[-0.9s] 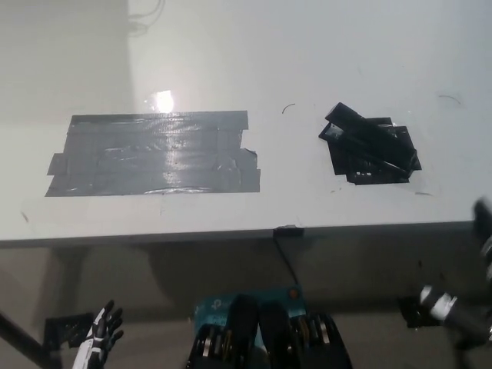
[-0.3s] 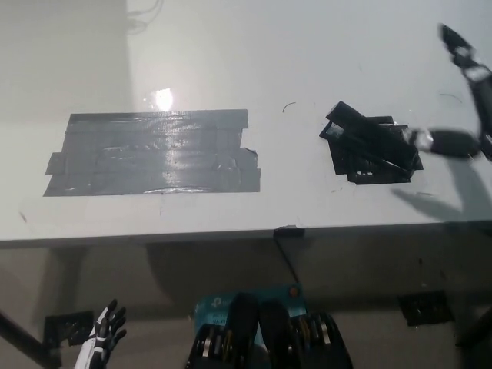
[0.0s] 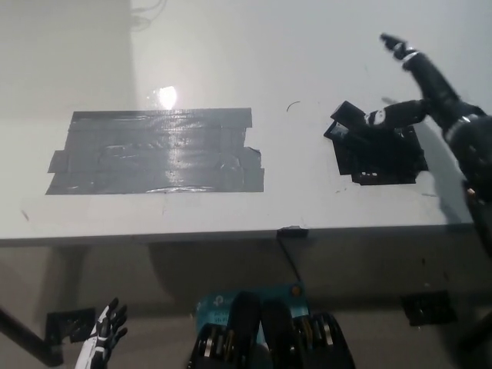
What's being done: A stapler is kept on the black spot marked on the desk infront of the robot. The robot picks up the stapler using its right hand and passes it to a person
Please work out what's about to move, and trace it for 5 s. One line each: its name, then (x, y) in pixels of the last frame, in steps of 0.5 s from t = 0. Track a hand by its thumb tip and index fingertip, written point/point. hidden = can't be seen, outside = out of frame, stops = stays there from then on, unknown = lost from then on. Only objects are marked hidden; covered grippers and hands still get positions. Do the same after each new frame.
black stapler: (372, 141) (372, 141) (372, 141) (373, 146) (385, 142) (396, 135) (374, 123) (338, 40) (291, 32) (292, 48) hidden
left robot hand: (108, 314)/(116, 298) (115, 303)/(121, 288) (117, 302)/(123, 287) (117, 299)/(124, 284) (118, 296)/(125, 282) (120, 292)/(126, 277) (121, 291)/(127, 276) (125, 290)/(132, 274) (129, 288)/(136, 273) (131, 279)/(138, 264) (133, 269)/(140, 254)
right robot hand: (359, 122)/(382, 36) (346, 152)/(361, 87) (345, 163)/(359, 103) (350, 159)/(366, 112) (362, 140)/(387, 110) (378, 121)/(406, 107) (361, 103)/(393, 95) (343, 29)/(358, 2) (273, 12)/(294, 0) (273, 58)/(286, 21) (271, 4)/(315, 0)
human hand: outside outside outside outside outside outside (354, 15)/(338, 72) (360, 68)/(352, 118) (335, 54)/(311, 87) (344, 58)/(333, 101) outside

